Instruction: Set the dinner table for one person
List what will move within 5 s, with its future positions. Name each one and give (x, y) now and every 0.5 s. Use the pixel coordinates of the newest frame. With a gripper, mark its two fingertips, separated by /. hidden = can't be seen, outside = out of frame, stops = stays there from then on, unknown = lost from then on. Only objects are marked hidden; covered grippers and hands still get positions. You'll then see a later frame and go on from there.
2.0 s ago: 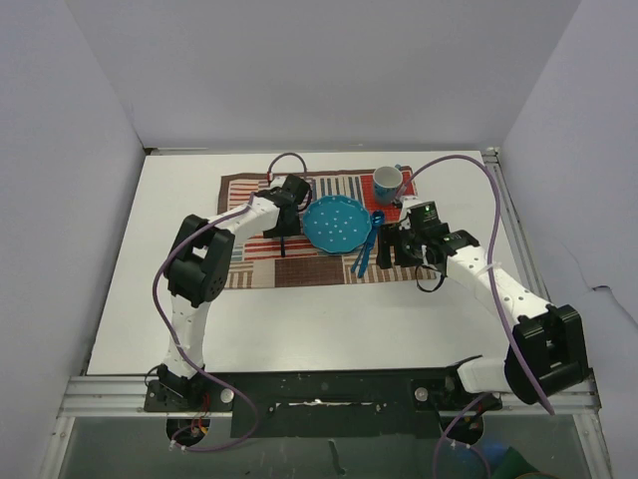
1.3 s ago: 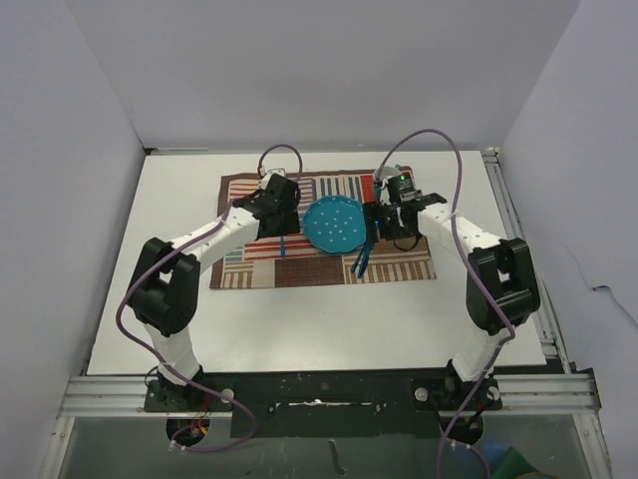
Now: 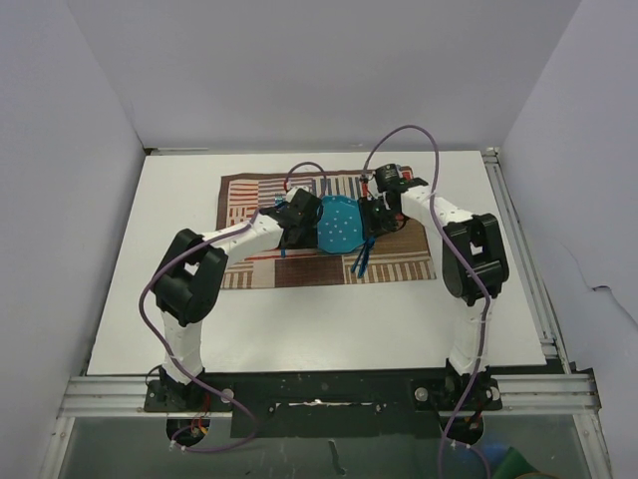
blue polka-dot plate: (336, 224) (335, 224) (332, 225) (324, 227) (318, 230) stops
robot's left gripper: (292, 244)/(310, 243) (291, 243)/(309, 243) (291, 243)/(309, 243) (290, 244)/(309, 244) (290, 244)/(308, 244) (296, 243)/(315, 244) (288, 249)/(307, 251) (277, 249)/(296, 252) stops
robot's right gripper: (365, 237)/(374, 235) (363, 238)/(369, 237) (359, 237)/(365, 235) (346, 240)/(351, 238) (335, 246)/(351, 241) (333, 251)/(350, 244) (344, 254)/(363, 247) (362, 248)/(382, 244) (357, 243)/(376, 239) (365, 242)/(368, 242) (361, 232)/(374, 230)

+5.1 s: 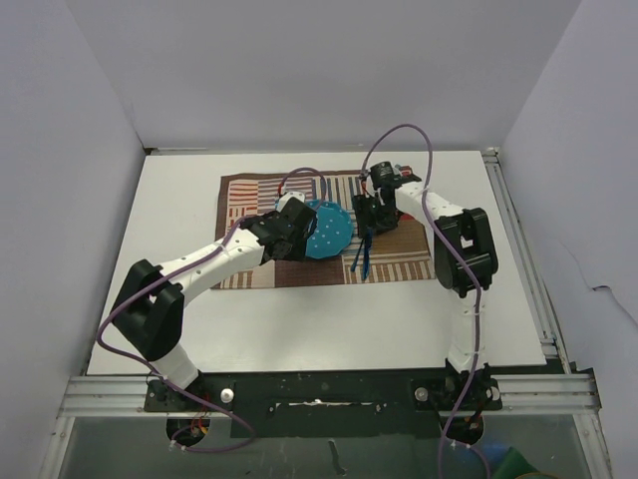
blue metal spoon: (363, 238) (363, 238) (363, 238) (360, 237) (355, 236) (354, 236) stops
blue metal knife: (367, 249) (367, 249) (367, 249) (365, 248) (363, 248) (362, 247) (360, 246) (358, 246) stops
robot's right gripper: (360, 236)/(377, 233) (357, 252)/(375, 249) (351, 258)/(369, 255) (358, 258)/(366, 256) (371, 252)/(373, 251) (375, 250)/(377, 250) (364, 262)/(374, 261) (361, 264)/(371, 262) (352, 274)/(362, 271) (338, 263)/(347, 260) (338, 268)/(347, 265)

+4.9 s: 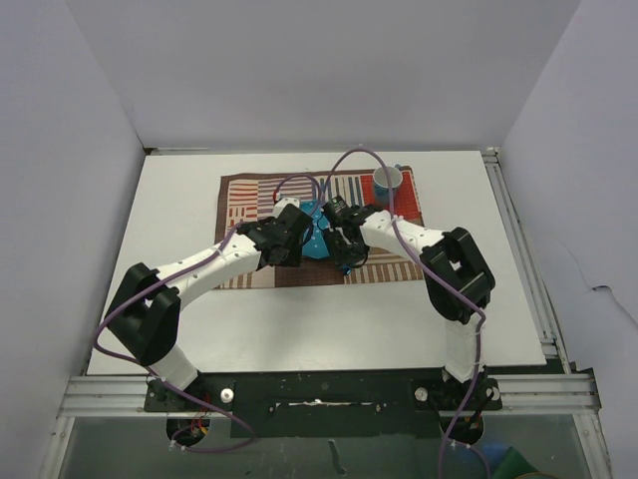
robot's right gripper: (337, 268)/(347, 265) (341, 270)/(351, 266) (347, 271)/(357, 268) (365, 263)/(370, 262) (368, 262)/(374, 261) (370, 262)/(384, 259) (371, 260)/(384, 257) (351, 259)/(363, 255) (357, 255)/(359, 255) (357, 258)/(359, 258) (359, 248)/(363, 247)

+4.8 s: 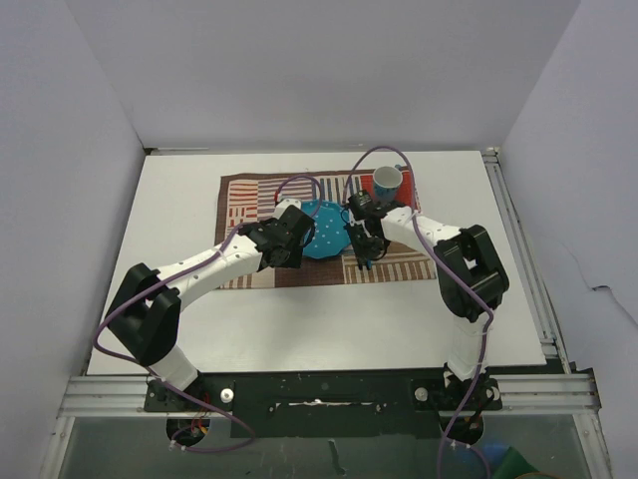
robot's right gripper: (359, 261)/(363, 260) (359, 237)/(376, 232) (371, 261)/(387, 257) (374, 276)/(389, 272) (372, 274)/(388, 270) (370, 267)/(385, 262) (370, 262)/(385, 258) (357, 240)/(372, 236) stops

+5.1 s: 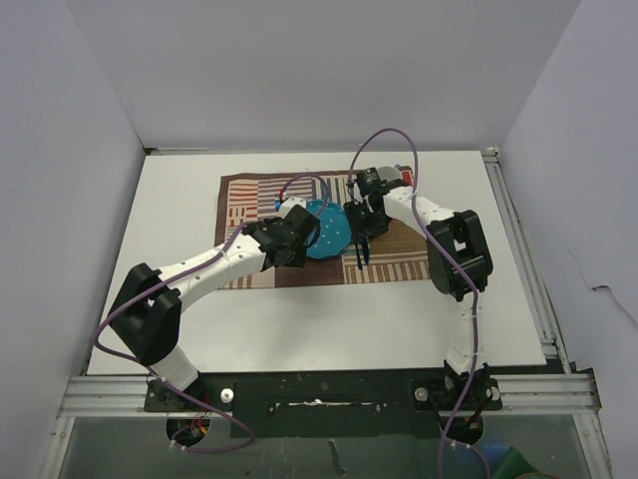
robot's left gripper: (273, 255)/(293, 258) (273, 255)/(293, 258) (273, 254)/(293, 257) (273, 253)/(293, 256) (273, 253)/(293, 256) (272, 253)/(293, 256) (272, 252)/(292, 255) (264, 255)/(284, 257) (271, 246)/(291, 247) (278, 236)/(297, 237) (281, 225)/(300, 225)
robot's right gripper: (355, 242)/(369, 238) (356, 241)/(370, 238) (357, 241)/(371, 238) (359, 240)/(373, 236) (357, 238)/(373, 233) (355, 242)/(372, 238) (356, 240)/(372, 235) (363, 223)/(381, 218) (360, 238)/(374, 234) (356, 246)/(369, 242) (345, 231)/(347, 230)

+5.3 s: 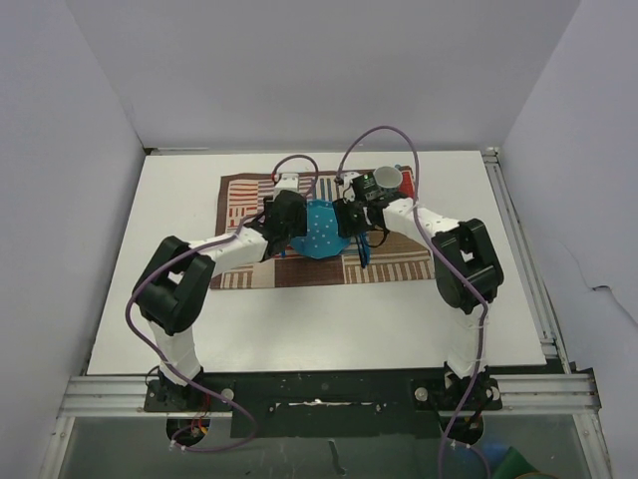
blue metal fork: (281, 227) (281, 227) (281, 227) (280, 227) (279, 229) (275, 231) (273, 233) stops
robot's left gripper: (281, 221)/(299, 221) (270, 216)/(289, 216) (269, 204)/(287, 203) (259, 215)/(277, 214) (257, 218)/(275, 217) (254, 222)/(271, 221) (255, 226)/(273, 224) (262, 233)/(280, 232) (264, 243)/(282, 243) (259, 246)/(277, 245) (252, 248)/(270, 246)
robot's right gripper: (340, 234)/(351, 230) (341, 235)/(353, 230) (351, 238)/(364, 233) (357, 245)/(370, 241) stops

